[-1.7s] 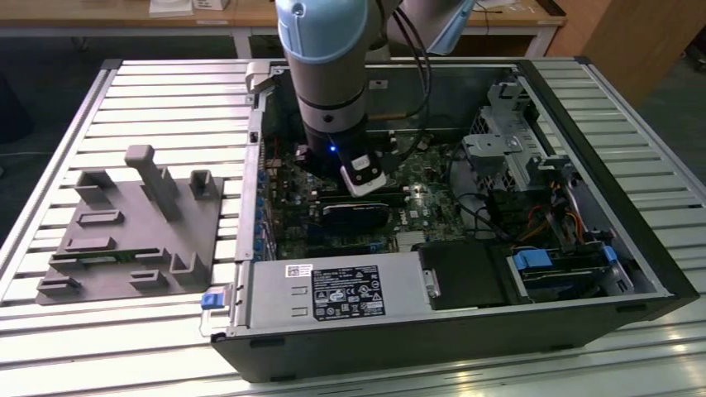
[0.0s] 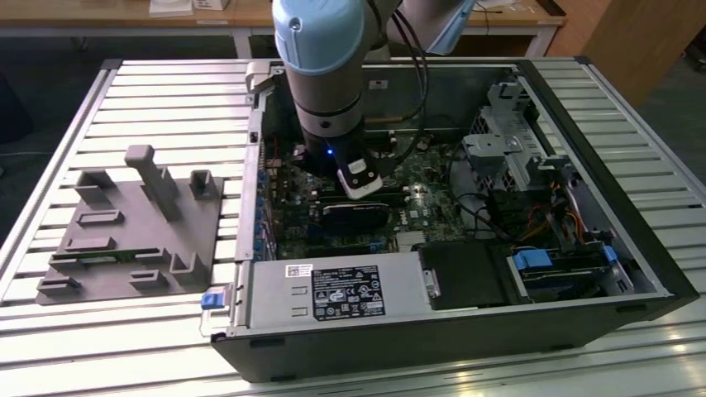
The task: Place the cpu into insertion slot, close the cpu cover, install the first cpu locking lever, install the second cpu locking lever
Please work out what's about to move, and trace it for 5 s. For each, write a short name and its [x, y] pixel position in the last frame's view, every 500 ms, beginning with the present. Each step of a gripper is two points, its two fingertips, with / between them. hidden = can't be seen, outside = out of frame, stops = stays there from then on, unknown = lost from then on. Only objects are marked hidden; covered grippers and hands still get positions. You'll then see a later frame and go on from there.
gripper: [343, 190]/[343, 190] [343, 191]/[342, 191] [342, 192]/[342, 192] [342, 191]/[342, 191] [342, 182]/[342, 182] [343, 184]/[343, 184] [349, 185]/[349, 185] [358, 184]/[358, 184] [363, 182]/[362, 182] [363, 177]/[362, 177] [363, 173]/[363, 173]

